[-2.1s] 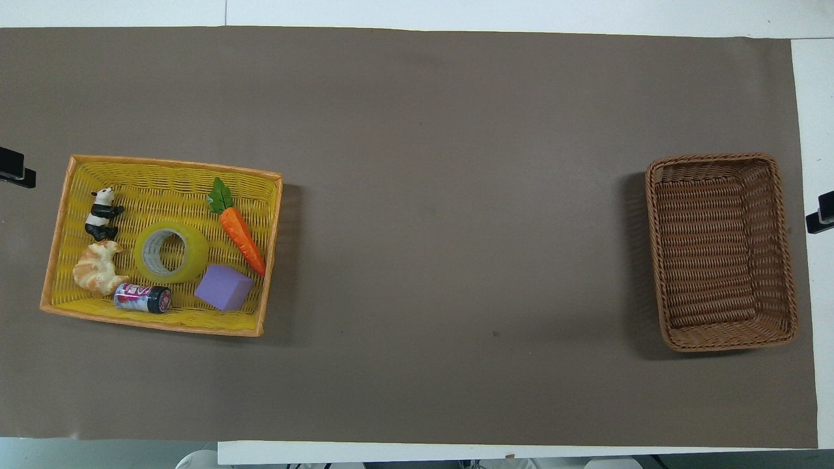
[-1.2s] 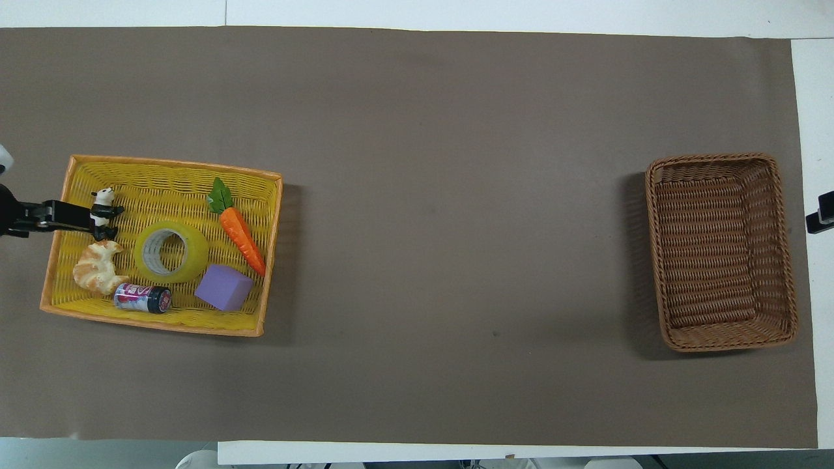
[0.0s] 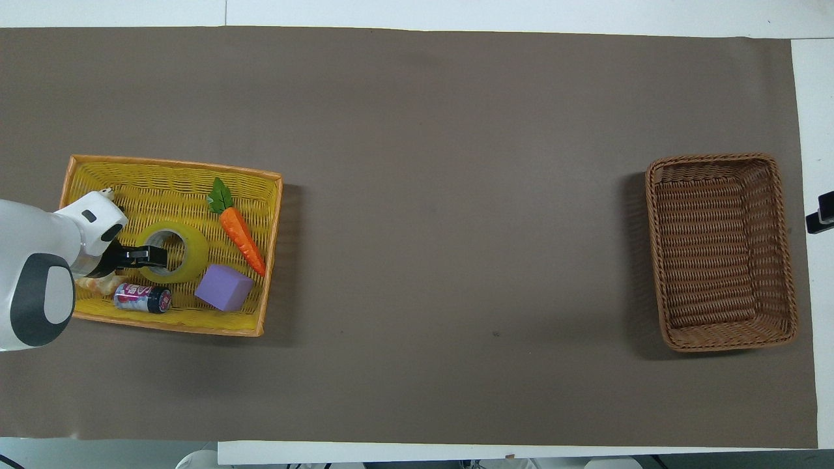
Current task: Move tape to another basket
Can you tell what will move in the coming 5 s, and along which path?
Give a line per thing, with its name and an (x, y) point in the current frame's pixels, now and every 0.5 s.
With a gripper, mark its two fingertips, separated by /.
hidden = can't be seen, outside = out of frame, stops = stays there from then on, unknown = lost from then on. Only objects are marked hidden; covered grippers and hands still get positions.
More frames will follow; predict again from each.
yellow tape roll: (171, 251) (171, 254) (165, 250) (177, 213) (307, 196) (374, 200) (355, 186) (358, 189) (358, 194) stops
robot's left gripper: (159, 260)/(119, 263) (167, 260)/(132, 263) (153, 257)/(142, 258) (146, 217)/(134, 219) (296, 205)/(284, 209) (358, 210)/(346, 214) (339, 196)/(327, 200) (342, 201)/(330, 205) (342, 202)/(330, 207) stops
robot's right gripper: outside/(813, 225) outside/(813, 225) outside/(813, 225) outside/(813, 225) outside/(812, 225) (788, 220)/(749, 211) (631, 207)/(611, 194) (515, 191)/(492, 177) (467, 200)/(443, 184) (430, 214)/(401, 200) (421, 202)/(392, 186)

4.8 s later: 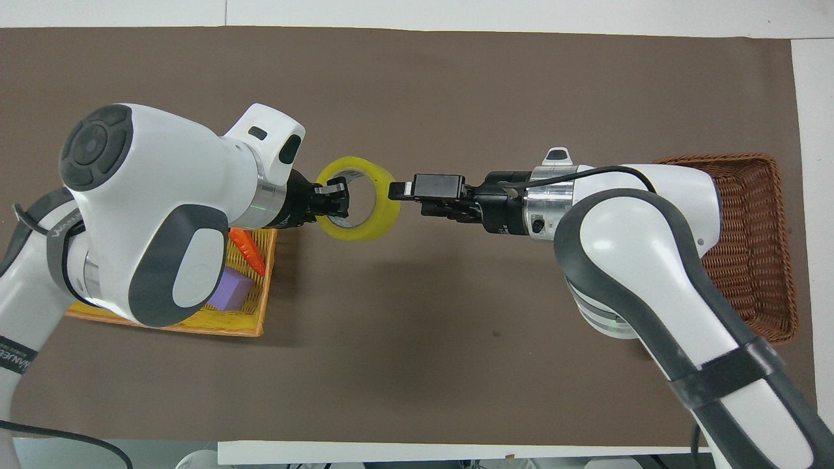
yellow tape roll: (357, 198) (357, 198) (356, 199) (356, 199) (355, 199) (354, 199) (352, 198) (352, 198) (355, 197) (435, 164) (615, 184)
robot's left gripper: (340, 208)/(328, 213) (340, 209)/(328, 213) (340, 210)/(328, 214) (339, 209)/(327, 214) (339, 209)/(327, 214) (338, 209)/(327, 214) (338, 209)/(326, 214) (337, 209)/(325, 214) (330, 201)/(295, 215) (192, 183)/(132, 203) (75, 182)/(6, 197)
robot's right gripper: (425, 207)/(395, 192) (412, 199)/(383, 182) (401, 204)/(371, 188) (397, 202)/(370, 189) (393, 205)/(367, 192) (386, 209)/(361, 197) (386, 208)/(362, 197) (382, 207)/(363, 198) (383, 206)/(364, 197) (442, 174)/(429, 160) (630, 191)/(626, 181)

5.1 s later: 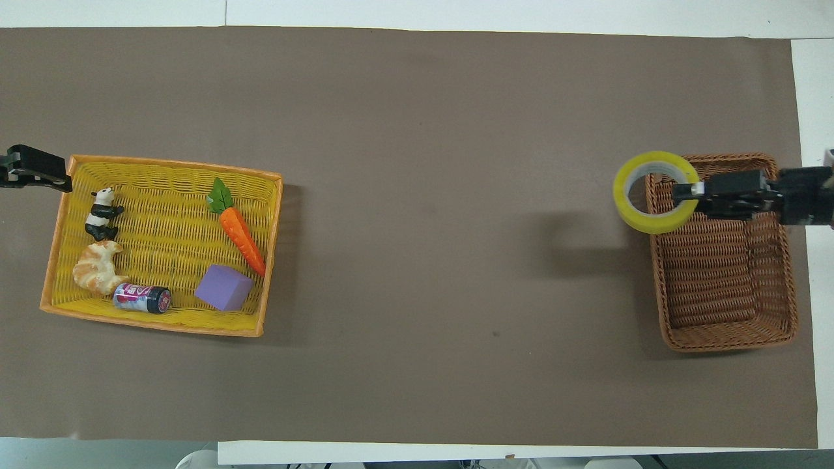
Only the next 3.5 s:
yellow tape roll: (657, 191) (728, 246) (717, 258) (704, 267) stops
robot's left gripper: (64, 184)/outside (46, 183)/outside (35, 183)/outside (38, 179)/outside (83, 181)/(11, 186) stops
robot's right gripper: (666, 202)/(664, 191) (743, 254)/(742, 250) (732, 263)/(730, 261) (720, 270)/(717, 270) (721, 274)/(715, 274) (756, 254)/(740, 263) (803, 213)/(760, 221) outside/(781, 219)

